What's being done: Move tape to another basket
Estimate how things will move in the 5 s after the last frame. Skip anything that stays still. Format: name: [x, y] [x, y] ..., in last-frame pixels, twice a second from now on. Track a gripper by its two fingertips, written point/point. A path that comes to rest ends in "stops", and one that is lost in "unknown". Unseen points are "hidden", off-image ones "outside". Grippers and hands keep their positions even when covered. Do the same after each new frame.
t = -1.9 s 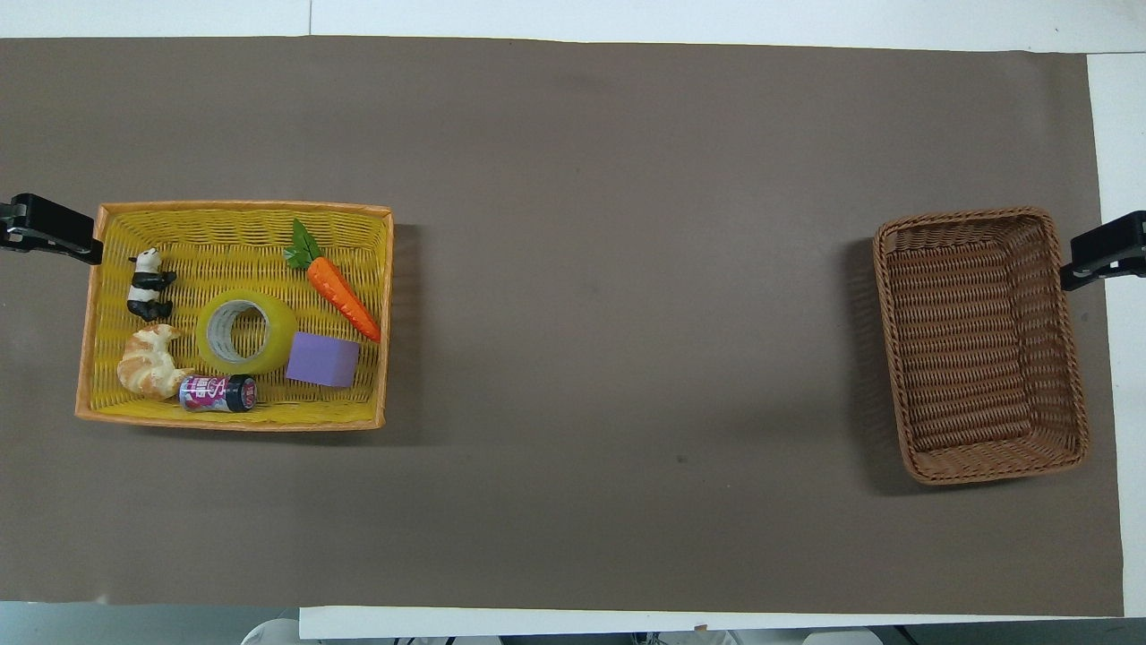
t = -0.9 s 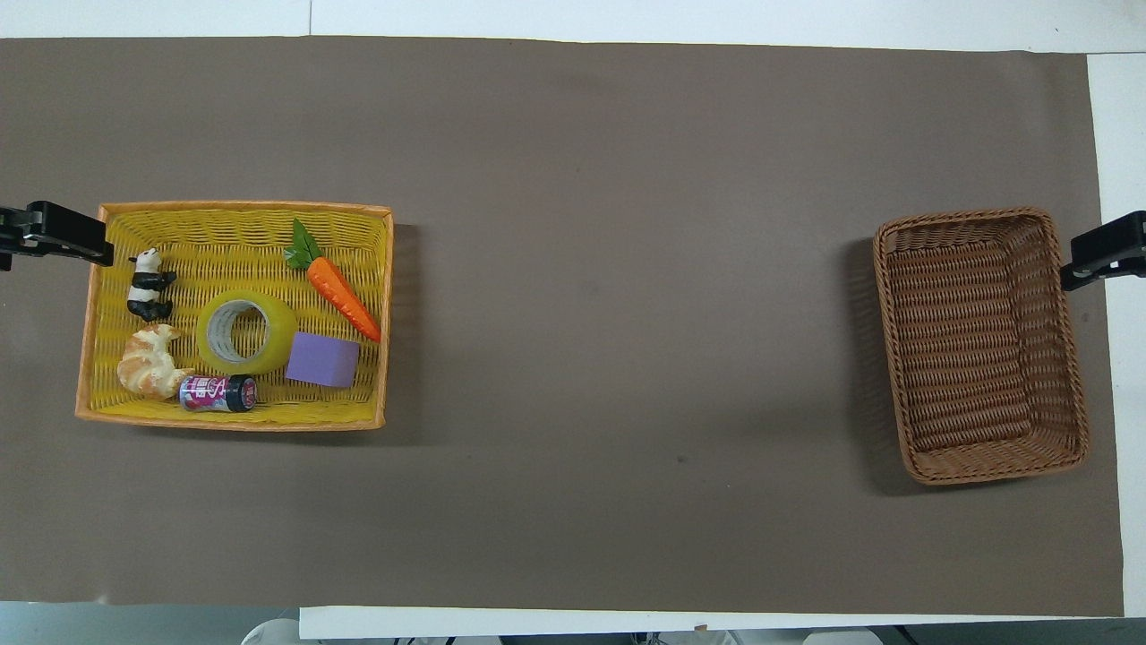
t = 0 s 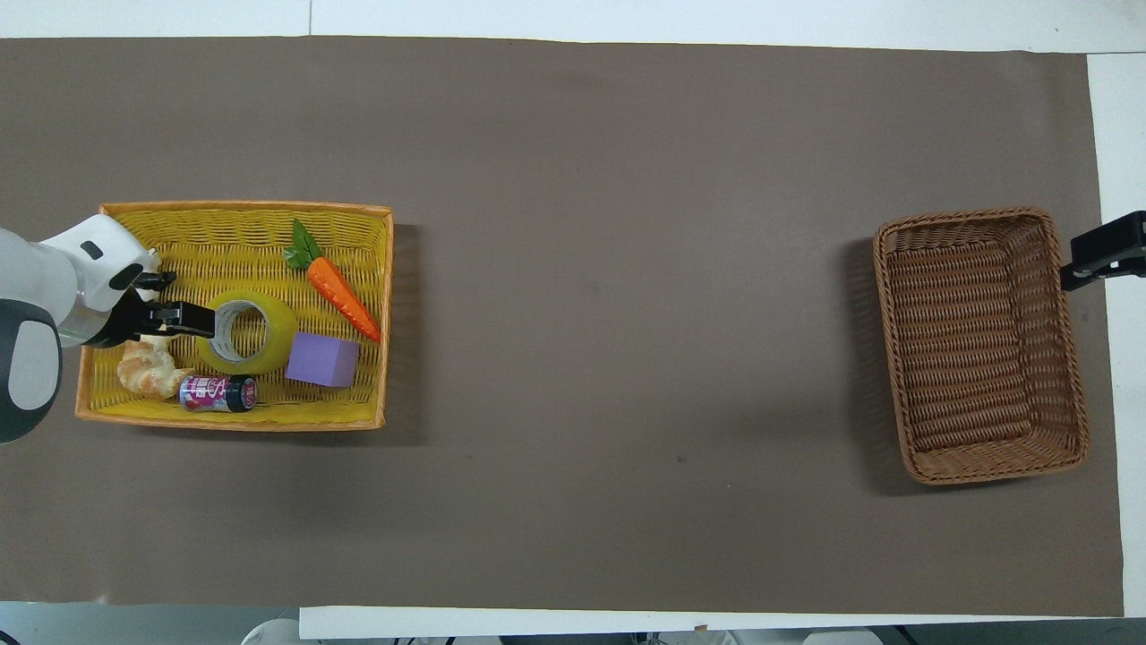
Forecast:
yellow tape roll: [245, 331] [245, 331] [245, 331] [246, 333] [246, 327] [258, 282] [399, 263] [480, 233] [460, 189] [454, 173] [470, 181]
robot's left gripper: [204, 327]/[134, 331] [217, 328]/[151, 331] [232, 329]/[172, 331] [244, 339]/[198, 340] [233, 336]/[217, 336] [203, 272]/[186, 272] [380, 281]/[364, 281] [464, 237]/[449, 240] [443, 195]/[429, 200] [434, 186]/[420, 191] [454, 195]/[440, 200]
robot's right gripper: outside/[1068, 279] outside/[1068, 279] outside/[1068, 279] outside/[1068, 279] outside/[1068, 279] outside/[1068, 279] outside/[1068, 279] outside/[1068, 279] [1058, 291]/[983, 285] [911, 263]/[869, 247] [730, 244]/[697, 222]

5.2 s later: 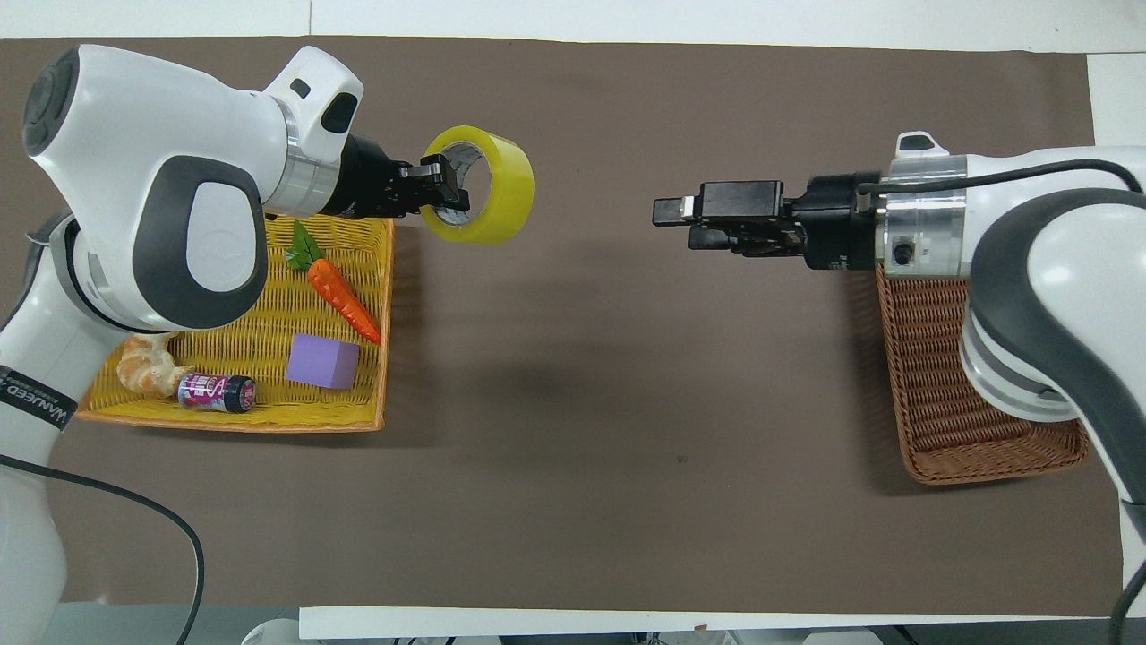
yellow tape roll: [478, 185] [492, 191] [506, 198] [510, 201] [510, 201] [530, 203] [579, 208] [806, 267] [944, 344] [972, 387] [974, 396]
robot's left gripper: [460, 198]/[445, 202] [470, 202]/[455, 207] [487, 209]/[472, 213] [493, 211]/[478, 215] [491, 212]/[476, 216] [494, 212]/[476, 216] [496, 205]/[430, 220] [262, 206]/[184, 224] [121, 221]/[39, 244] [124, 227]/[42, 249] [113, 222]/[31, 246]
robot's right gripper: [689, 237]/[656, 215] [603, 228]/[562, 204] [568, 212]/[523, 179] [560, 209]/[519, 179] [550, 204]/[523, 186] [550, 205]/[523, 187] [578, 209]/[553, 192] [847, 254]/[841, 245] [987, 345]/[994, 343] [995, 378]/[1000, 380] [997, 388]/[1002, 392]

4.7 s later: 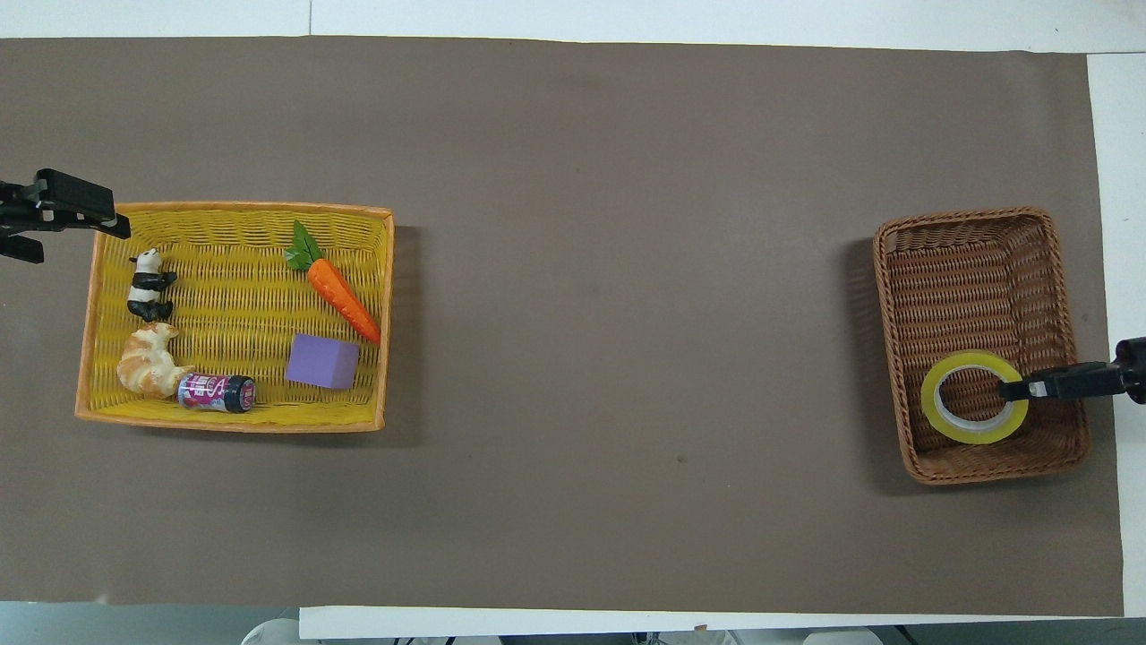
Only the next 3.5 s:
robot's left gripper: [116, 227]/[34, 251] [107, 217]/[25, 242] [36, 218]/outside [63, 245]/outside [65, 242]/outside [86, 223]/outside [104, 246]/[7, 258] [104, 248]/[7, 259]
robot's right gripper: [997, 388]/[1003, 391] [999, 386]/[1002, 391] [1005, 383]/[1007, 392] [1028, 354]/[1023, 375] [1060, 306]/[1032, 341] [1086, 283]/[1014, 301] outside/[1102, 290] outside/[1094, 312]

